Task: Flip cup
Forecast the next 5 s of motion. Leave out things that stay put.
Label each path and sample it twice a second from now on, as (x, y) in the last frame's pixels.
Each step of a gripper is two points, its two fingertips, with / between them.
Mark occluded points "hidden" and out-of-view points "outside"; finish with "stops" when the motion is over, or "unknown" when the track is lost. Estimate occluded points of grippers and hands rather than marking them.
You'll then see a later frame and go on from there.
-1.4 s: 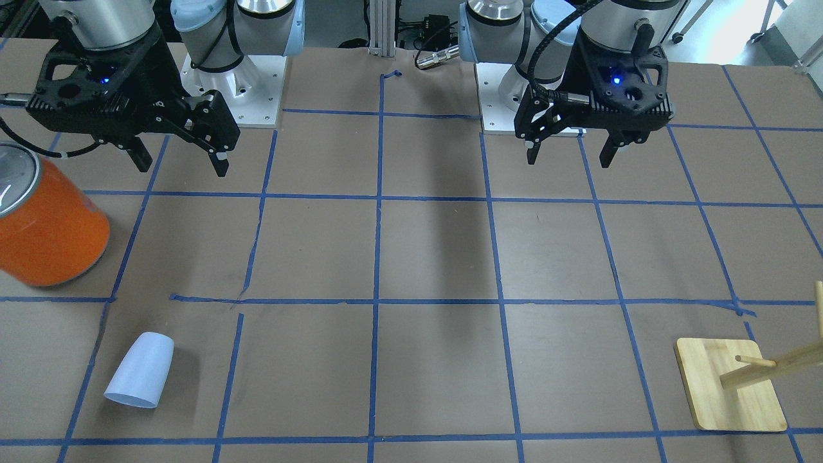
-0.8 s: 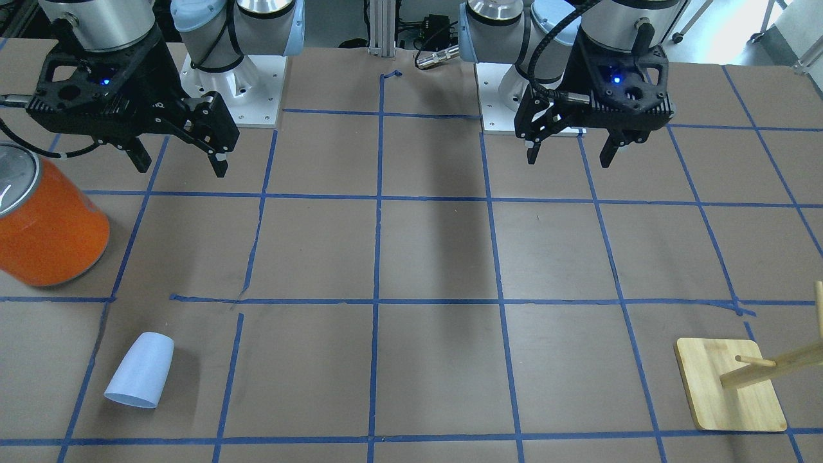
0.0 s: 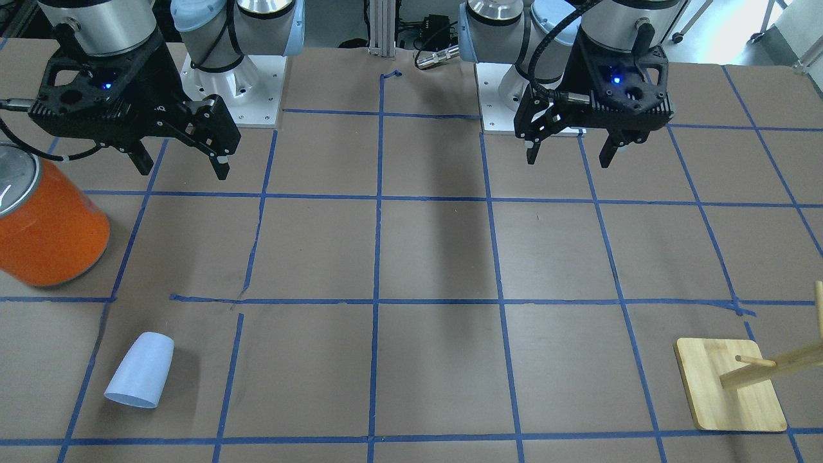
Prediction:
light blue cup: (140, 370) (140, 370) (140, 370) (140, 370) (140, 372) (139, 373) (179, 390) (255, 381) (328, 352) (376, 333) (413, 321)
robot's right gripper: (223, 175)/(152, 171) (202, 227)/(131, 221) (158, 330)/(93, 324) (160, 382)/(104, 379) (167, 384)/(115, 380) (163, 388)/(118, 385) (201, 378)/(151, 400) (279, 362)/(253, 407) (375, 319)/(376, 358) (413, 294)/(420, 331) (410, 291)/(418, 334)

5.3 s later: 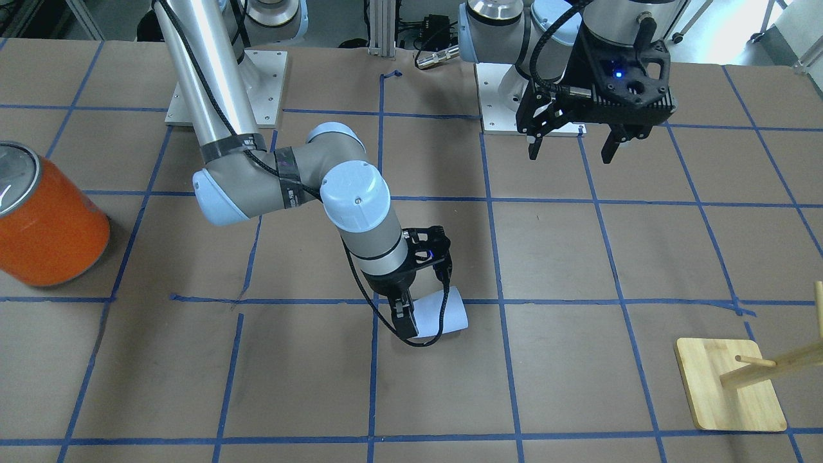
robot's left gripper: (601, 160)/(535, 156) (599, 162)/(533, 157) (587, 184)/(527, 171) (550, 248)/(505, 232) (505, 284)/(471, 269) (474, 292)/(447, 279) (466, 298)/(442, 288) (457, 303)/(433, 298) (446, 306)/(425, 302) (435, 306)/(426, 305) (434, 307)/(432, 308)
robot's right gripper: (402, 283)/(408, 327) (307, 265)/(293, 317) (210, 206)/(163, 253) (189, 164)/(118, 187) (240, 157)/(166, 161) (202, 171)/(129, 172) (196, 171)/(123, 170) (229, 171)/(157, 170) (195, 194)/(121, 190) (199, 188)/(126, 183) (211, 188)/(138, 185)

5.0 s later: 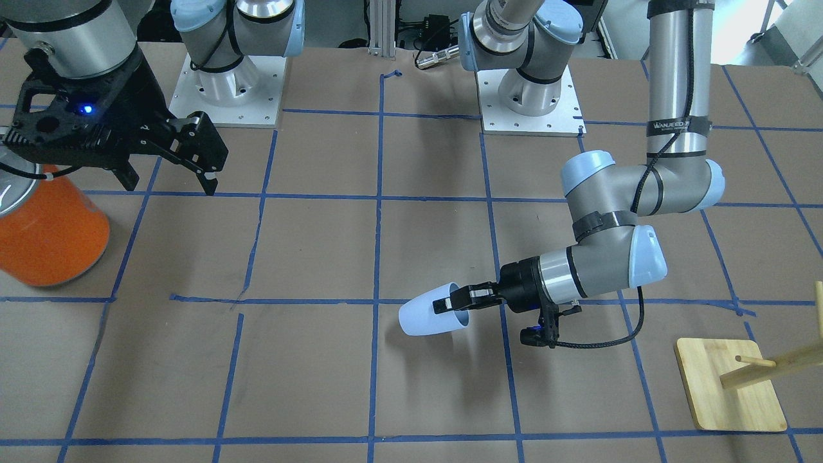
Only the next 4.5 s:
light blue cup: (432, 311) (479, 325) (526, 338) (573, 352) (581, 364) (586, 373) stops
robot's left gripper: (434, 308)/(432, 308) (465, 314)/(463, 315) (533, 322)/(530, 322) (561, 337)/(558, 337) (569, 361)/(566, 360) (572, 362)/(568, 361) (600, 354)/(557, 344) (566, 271)/(508, 264) (578, 163)/(513, 158) (611, 136)/(544, 134)

